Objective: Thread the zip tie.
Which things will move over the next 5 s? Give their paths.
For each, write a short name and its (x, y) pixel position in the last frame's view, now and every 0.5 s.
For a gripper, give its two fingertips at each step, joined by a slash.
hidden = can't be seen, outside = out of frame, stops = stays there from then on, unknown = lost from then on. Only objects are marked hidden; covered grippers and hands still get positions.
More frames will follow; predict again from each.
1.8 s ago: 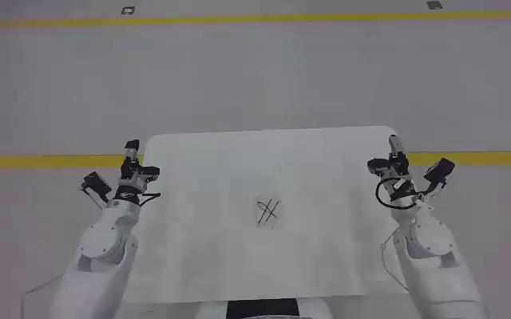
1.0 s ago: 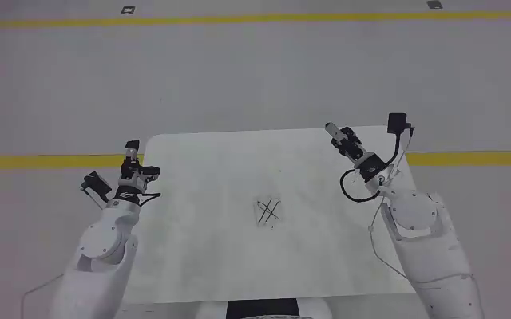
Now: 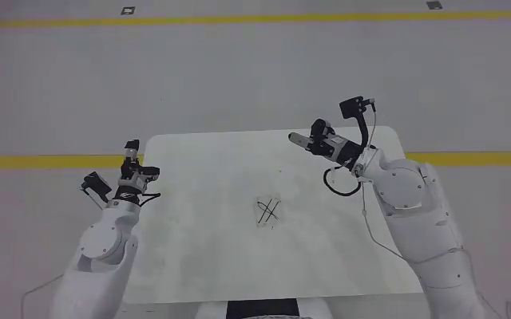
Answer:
robot's right gripper: (288, 137)/(313, 127) (288, 137)/(313, 127) (270, 189)/(297, 158) (266, 203)/(291, 170) (262, 218)/(288, 188) (245, 226)/(276, 203) (241, 228)/(273, 204) (239, 229)/(271, 205) (239, 226)/(272, 203) (241, 224)/(274, 200) (252, 219)/(271, 205)

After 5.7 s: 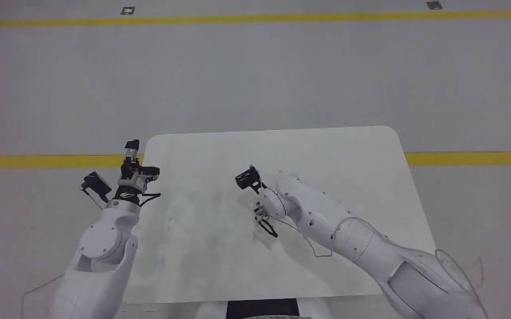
black zip tie: hidden hidden hidden hidden hidden (263, 211) (260, 211) (258, 210) (257, 210) (257, 210) (254, 206)
robot's right gripper: (259, 211)/(266, 207) (263, 210)/(267, 207) (262, 210)/(269, 206) (266, 208)/(266, 208) (266, 210)/(266, 210) (262, 206)/(262, 206) (258, 208)/(259, 208) (255, 208)/(255, 208) (254, 209)/(255, 208) (257, 206)/(258, 206) (251, 200)/(252, 200)

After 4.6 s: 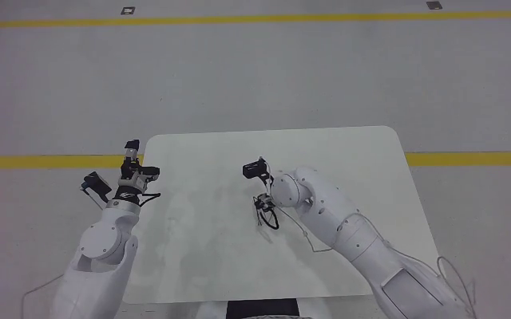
black zip tie: (257, 210) (253, 205) (248, 195) (243, 188) (239, 173) (238, 167) (240, 158) (237, 157) (236, 155) (235, 154) (235, 150)
robot's left gripper: (152, 169)/(133, 141) (152, 169)/(133, 141) (158, 171)/(147, 145) (164, 178)/(162, 155) (175, 184)/(177, 164) (181, 186)/(180, 165) (189, 192)/(183, 166) (203, 203)/(188, 168) (208, 206)/(188, 167) (220, 204)/(188, 166) (224, 205)/(192, 166)
robot's right gripper: (258, 206)/(259, 205) (248, 201)/(249, 201) (244, 191)/(245, 191) (241, 183)/(241, 183) (237, 166)/(237, 166) (237, 162)/(237, 162) (238, 152)/(239, 152) (235, 151)/(235, 151) (235, 151)/(235, 151) (234, 150)/(234, 150) (233, 145)/(233, 145)

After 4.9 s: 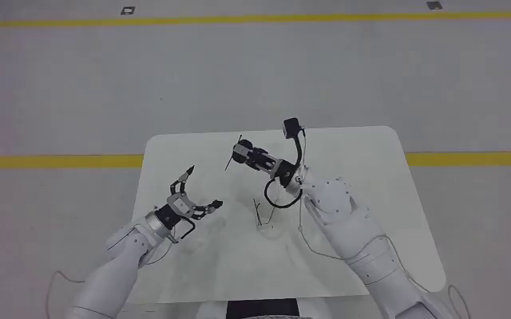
black zip tie: (234, 152) (240, 142) (238, 148) (237, 151) (244, 148) (249, 146) (249, 148) (248, 150) (247, 151) (245, 154) (241, 157)
robot's left gripper: (223, 204)/(191, 166) (224, 205)/(192, 166) (224, 205)/(192, 166) (243, 220)/(209, 182) (241, 211)/(205, 175) (232, 203)/(200, 176) (196, 183)/(205, 175) (189, 178)/(222, 191) (186, 162)/(226, 195) (178, 157)/(220, 186) (194, 156)/(224, 190)
robot's right gripper: (233, 146)/(233, 146) (240, 135)/(240, 135) (236, 141)/(236, 141) (236, 144)/(236, 145) (240, 143)/(240, 143) (248, 140)/(248, 140) (251, 143)/(251, 143) (250, 144)/(250, 145) (246, 147)/(246, 147) (245, 150)/(245, 150) (241, 151)/(241, 152)

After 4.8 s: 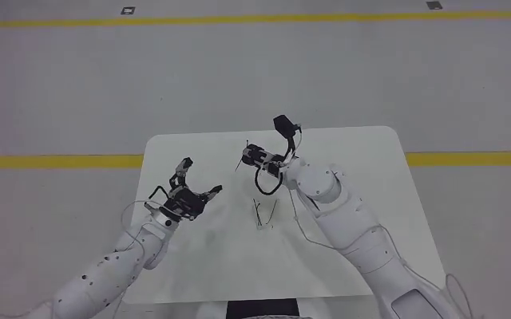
black zip tie: (243, 156) (238, 160) (237, 159) (236, 157) (232, 155) (232, 153) (232, 152) (231, 153) (230, 153) (229, 152) (220, 149)
robot's left gripper: (187, 157)/(222, 189) (193, 154)/(223, 188) (202, 154)/(227, 189) (205, 150)/(225, 186) (216, 152)/(228, 178) (220, 152)/(228, 167) (224, 154)/(228, 164) (225, 154)/(229, 161) (227, 157)/(227, 158) (225, 157)/(225, 157) (213, 151)/(213, 152)
robot's right gripper: (242, 151)/(242, 151) (238, 155)/(238, 155) (235, 157)/(236, 157) (235, 152)/(236, 152) (232, 151)/(232, 151) (232, 148)/(233, 148) (232, 147)/(232, 147) (231, 148)/(231, 148) (230, 148)/(231, 148) (230, 137)/(244, 151) (256, 126)/(278, 148)

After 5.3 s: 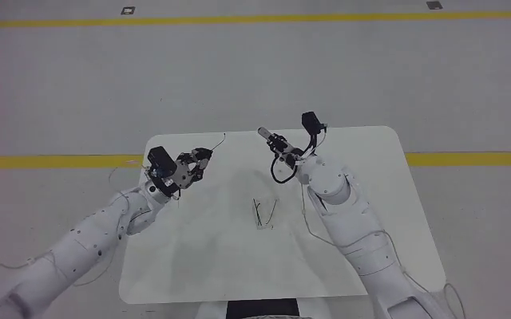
black zip tie: (215, 148) (208, 128) (228, 124) (218, 122) (179, 124) (178, 137) (184, 156) (188, 158) (195, 161) (200, 167) (203, 175)
robot's left gripper: (211, 151)/(212, 151) (205, 132)/(205, 133) (227, 127)/(227, 127) (216, 125)/(216, 124) (171, 130)/(171, 130) (170, 142)/(170, 142) (176, 159)/(176, 159) (181, 160)/(181, 160) (187, 164)/(187, 164) (191, 168)/(191, 168) (196, 177)/(196, 177)
robot's right gripper: (258, 128)/(279, 150) (258, 128)/(279, 150) (258, 128)/(279, 150) (258, 128)/(279, 150) (258, 128)/(279, 150) (258, 128)/(279, 150) (252, 132)/(271, 154) (233, 144)/(248, 167) (223, 150)/(229, 180) (225, 148)/(224, 184) (227, 142)/(222, 182)

